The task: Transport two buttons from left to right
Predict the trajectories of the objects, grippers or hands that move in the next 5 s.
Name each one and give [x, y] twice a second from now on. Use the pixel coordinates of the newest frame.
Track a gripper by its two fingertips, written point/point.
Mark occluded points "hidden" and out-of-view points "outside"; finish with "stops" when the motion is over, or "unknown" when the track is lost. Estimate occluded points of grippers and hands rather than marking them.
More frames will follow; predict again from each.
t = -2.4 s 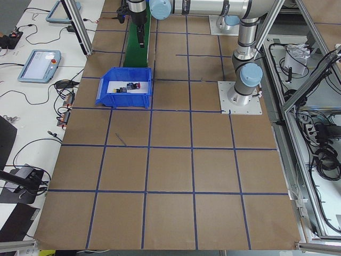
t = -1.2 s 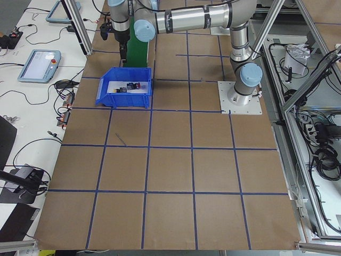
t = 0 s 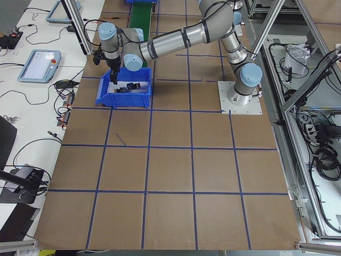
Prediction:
yellow push button: [120, 90] [120, 90] [120, 90] [120, 90] [120, 90] [122, 82] [124, 67] [126, 54] [127, 54] [128, 57] [127, 59]
robot's left gripper: [116, 84]/[119, 73] [115, 89]/[117, 78] [117, 92]/[119, 81] [117, 94]/[119, 84] [119, 93]/[120, 88] [118, 87]/[118, 83] [121, 71]/[122, 67] [124, 56]/[125, 52] [124, 56]/[125, 52] [125, 58]/[126, 55] [125, 59]/[126, 50]

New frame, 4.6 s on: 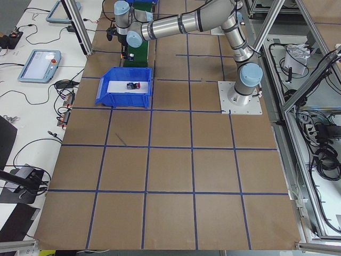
robot's left gripper: [126, 59]/[126, 55] [124, 59]/[125, 50] [118, 67]/[120, 57] [116, 76]/[119, 66] [116, 85]/[120, 74] [122, 89]/[125, 78] [126, 89]/[128, 78] [128, 89]/[130, 81] [130, 89]/[132, 80] stops

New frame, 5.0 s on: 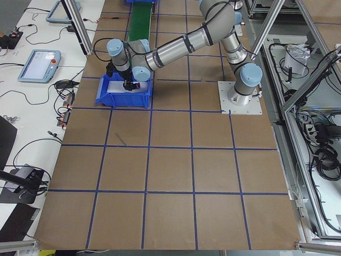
red push button: [133, 86] [133, 85] [132, 85] [132, 84] [132, 75] [133, 65] [134, 58] stops
robot's left gripper: [131, 90]/[132, 82] [131, 91]/[132, 83] [131, 90]/[132, 84] [129, 87]/[130, 83] [129, 80]/[129, 75] [130, 69]/[130, 65] [132, 58]/[132, 54] [132, 60]/[132, 57] [131, 64]/[131, 57] [126, 63]/[127, 53] [125, 58]/[127, 47]
robot's right gripper: outside outside outside outside outside [149, 1]/outside [141, 20]/[140, 12] [138, 30]/[137, 23] [136, 34]/[136, 27] [133, 36]/[133, 29] [131, 38]/[132, 30]

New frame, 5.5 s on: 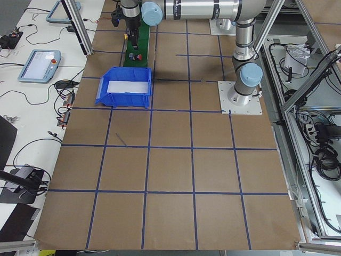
red push button: [135, 57] [136, 55] [136, 54] [136, 53] [136, 51] [136, 50] [136, 49] [136, 47] [136, 46] stops
robot's left gripper: [137, 50]/[138, 38] [140, 44]/[141, 33] stops
robot's right gripper: [131, 38]/[131, 34] [129, 27]/[128, 25] [129, 5]/[128, 3] outside outside outside outside outside outside outside outside

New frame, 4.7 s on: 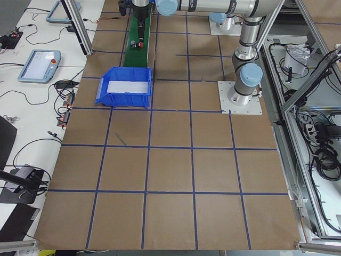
red push button: [137, 44] [137, 43] [137, 42] [137, 41] [137, 39] [138, 38] [138, 37] [138, 35] [138, 34] stops
robot's right gripper: outside outside outside outside outside outside [134, 6]/[134, 2] [134, 17]/[136, 13] [135, 23]/[136, 17] [134, 28]/[136, 22] [132, 29]/[135, 24]

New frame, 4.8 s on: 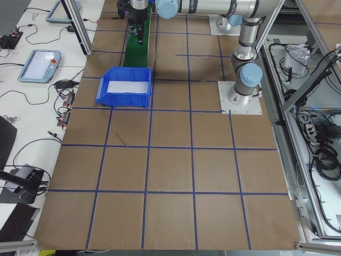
robot's right gripper: [133, 29]/[136, 24] [132, 30]/[135, 24] [133, 31]/[135, 26] [134, 30]/[135, 27] [132, 18]/[133, 15] outside outside outside outside outside outside

